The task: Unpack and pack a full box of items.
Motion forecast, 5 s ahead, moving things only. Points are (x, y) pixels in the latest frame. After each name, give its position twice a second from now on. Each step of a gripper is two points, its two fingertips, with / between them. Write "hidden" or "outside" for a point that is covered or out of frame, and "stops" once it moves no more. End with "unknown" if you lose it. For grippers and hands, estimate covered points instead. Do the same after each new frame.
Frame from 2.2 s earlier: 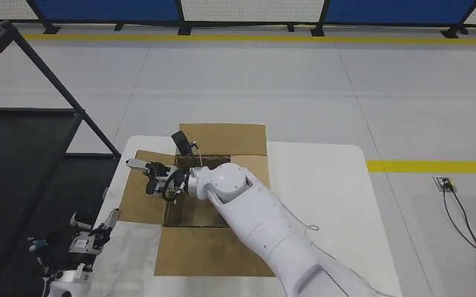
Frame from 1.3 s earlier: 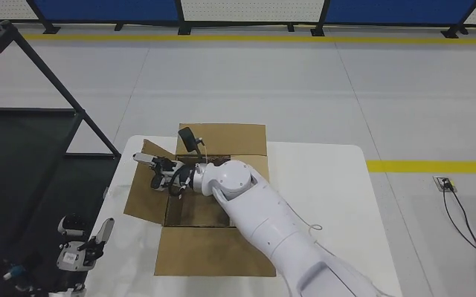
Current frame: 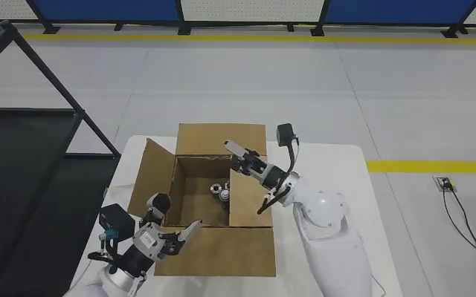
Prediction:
robot's left gripper: (161, 194)/(202, 225) (161, 194)/(202, 225) (192, 186)/(223, 208) (207, 185)/(233, 189) (225, 191)/(243, 184) (233, 191)/(249, 185) (237, 184)/(254, 182) (260, 179)/(281, 180) (274, 180)/(299, 182) (278, 180)/(303, 180) (273, 182)/(297, 183)
robot's right gripper: (226, 142)/(234, 157) (228, 142)/(236, 157) (251, 166)/(259, 167) (278, 182)/(279, 180) (279, 187)/(282, 184) (281, 187)/(283, 183) (280, 195)/(282, 187) (301, 232)/(289, 207) (300, 251)/(286, 219) (285, 247)/(280, 220) (299, 218)/(299, 206)

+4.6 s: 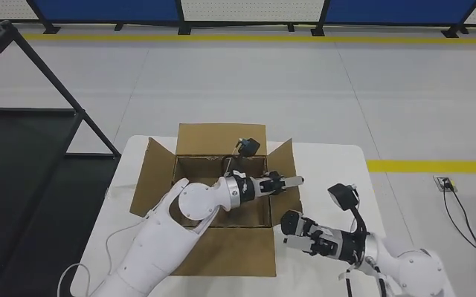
robot's left gripper: (278, 180)/(303, 179) (272, 181)/(296, 182) (228, 158)/(244, 166) (159, 158)/(163, 169) (138, 157)/(137, 164) (111, 155)/(101, 157) (102, 156)/(89, 155) (97, 157)/(82, 156) (78, 171)/(54, 173) (74, 177)/(47, 180) (78, 175)/(55, 176)
robot's right gripper: (286, 243)/(283, 218) (298, 214)/(299, 205) (292, 196)/(299, 194) (293, 193)/(302, 198) (288, 191)/(300, 199) (275, 197)/(297, 199) (269, 205)/(291, 202) (261, 198)/(286, 186) (217, 206)/(251, 181) (212, 201)/(245, 180) (212, 203)/(243, 183)

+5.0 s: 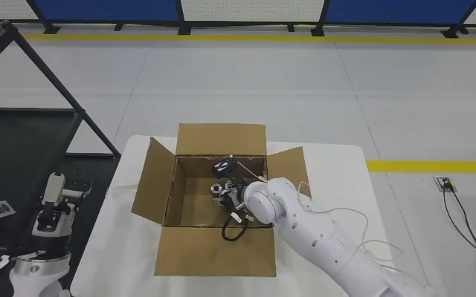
blue spray can: (226, 199) (227, 193) (228, 187) (265, 158) (320, 149) (347, 157) (353, 166) (355, 175) (353, 179) stops
robot's left gripper: (78, 175)/(55, 176) (78, 176)/(57, 177) (83, 174)/(62, 174) (93, 170)/(75, 168) (101, 167)/(86, 164) (108, 164)/(95, 160) stops
robot's right gripper: (212, 203)/(243, 183) (220, 198)/(232, 191) (219, 189)/(231, 182) (244, 161)/(259, 155) (326, 137)/(341, 141) (349, 155)/(362, 161) (352, 159)/(367, 163) (351, 168)/(366, 171) (348, 172)/(362, 174) (345, 172)/(366, 176) (341, 160)/(384, 171)

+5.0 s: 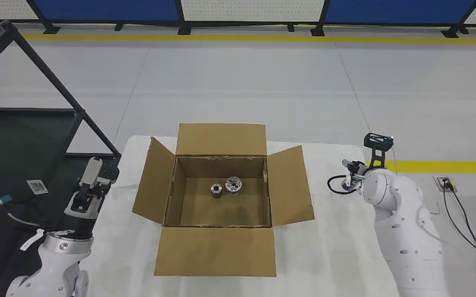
large round metal part: (234, 186) (234, 186) (234, 186) (234, 186) (234, 186) (233, 186) (233, 186) (232, 185) (232, 184) (249, 178) (293, 177)
robot's left gripper: (108, 164)/(95, 160) (104, 165)/(90, 162) (74, 173)/(48, 172) (91, 175)/(70, 175) (92, 175)/(70, 175) (88, 174)/(65, 173) (84, 174)/(60, 173) (83, 173)/(60, 171) (88, 171)/(67, 169) (94, 169)/(74, 166) (105, 163)/(89, 158)
robot's right gripper: (341, 160)/(384, 171) (303, 161)/(350, 152) (231, 200)/(270, 168) (216, 194)/(251, 173) (218, 193)/(253, 173) (219, 197)/(252, 176) (220, 195)/(249, 177) (225, 189)/(239, 180) (222, 187)/(235, 177) (228, 186)/(244, 175) (299, 171)/(319, 168)

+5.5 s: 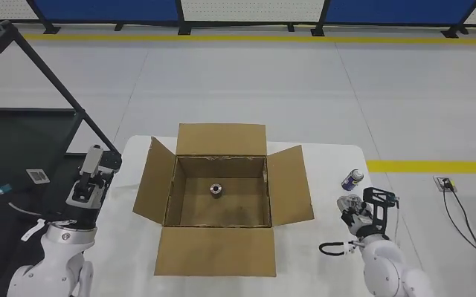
small metal cylinder: (216, 191) (216, 191) (216, 191) (216, 191) (216, 191) (216, 191) (216, 191) (216, 191) (216, 191) (215, 190) (210, 184)
robot's left gripper: (110, 153)/(95, 148) (107, 153)/(92, 147) (107, 153)/(92, 147) (107, 153)/(92, 147) (99, 155)/(81, 150) (69, 165)/(41, 161) (59, 171)/(27, 168) stops
robot's right gripper: (339, 200)/(358, 205) (345, 206)/(363, 212) (343, 208)/(362, 214) (336, 203)/(371, 215) (322, 178)/(368, 187) (263, 178)/(312, 164) (213, 191)/(249, 164) (202, 202)/(235, 177) (199, 198)/(232, 178) (206, 194)/(224, 183) (204, 187)/(211, 182)

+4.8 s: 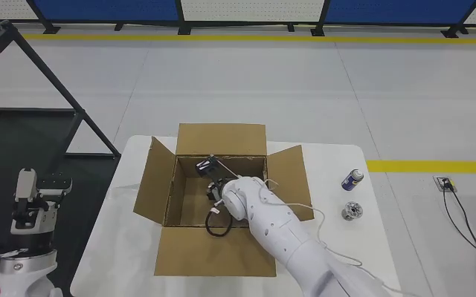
small metal cylinder: (213, 189) (205, 177) (213, 182) (248, 186) (290, 190) (332, 194) (333, 203) (327, 212) (326, 220) stops
robot's left gripper: (57, 175)/(25, 172) (65, 172)/(36, 168) (73, 169)/(47, 165) (85, 168)/(64, 164) (90, 168)/(70, 162) (101, 162)/(85, 155) (96, 161)/(78, 154) (93, 162)/(73, 154) stops
robot's right gripper: (209, 190)/(216, 185) (199, 179)/(206, 174) (209, 181)/(217, 175) (208, 182)/(216, 175) (269, 168)/(279, 162) (336, 187)/(346, 185) (332, 206)/(341, 204) (322, 212)/(331, 209) (323, 219)/(332, 216) (319, 219)/(328, 215) (310, 224)/(345, 210)

